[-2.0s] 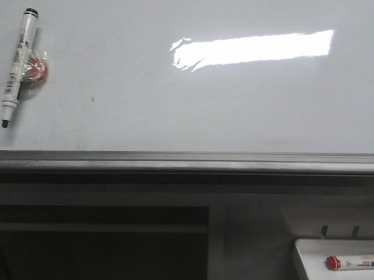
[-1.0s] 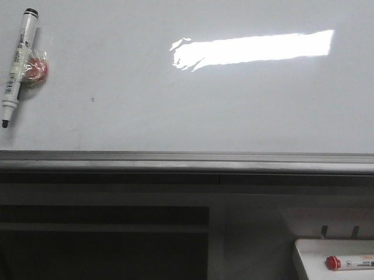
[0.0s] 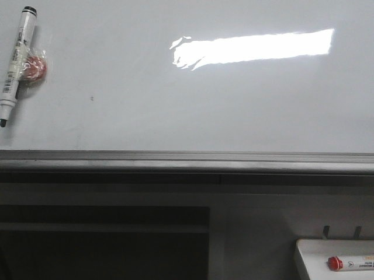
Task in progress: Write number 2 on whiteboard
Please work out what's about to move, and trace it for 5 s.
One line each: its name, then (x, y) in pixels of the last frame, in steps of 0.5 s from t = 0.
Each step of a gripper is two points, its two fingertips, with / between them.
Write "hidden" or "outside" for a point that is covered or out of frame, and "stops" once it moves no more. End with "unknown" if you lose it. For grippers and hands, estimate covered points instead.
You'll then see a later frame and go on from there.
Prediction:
black-tipped white marker with taped red magnet: (21, 68) (21, 68) (21, 68) (21, 68) (21, 68) (22, 50) (23, 29) (25, 7) (26, 12) (28, 17) (29, 20)
left gripper: outside outside outside (8, 41)/(0, 35) (24, 74)/(9, 65) outside outside outside outside outside outside

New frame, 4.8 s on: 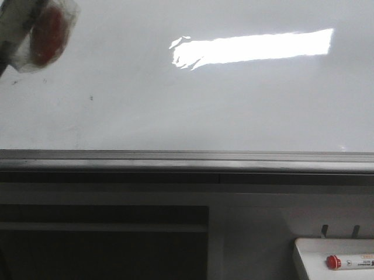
black-tipped white marker with taped red magnet: (29, 20) hidden hidden hidden (141, 24) (144, 15) (195, 7) (164, 74) (192, 78) hidden hidden
right gripper: outside outside outside outside (134, 16)/(155, 14) (139, 10)/(159, 9) outside (148, 79)/(172, 79) (191, 64)/(215, 63) outside outside

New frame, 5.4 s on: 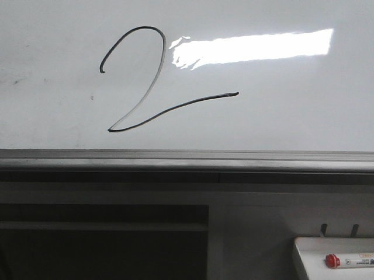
black-tipped white marker with taped red magnet: hidden hidden hidden hidden hidden hidden hidden (22, 19) (28, 58) (27, 77) (27, 77)
left gripper: outside outside outside outside outside outside outside (32, 28)/(12, 23) (48, 35)/(16, 37) (41, 2)/(20, 0) outside

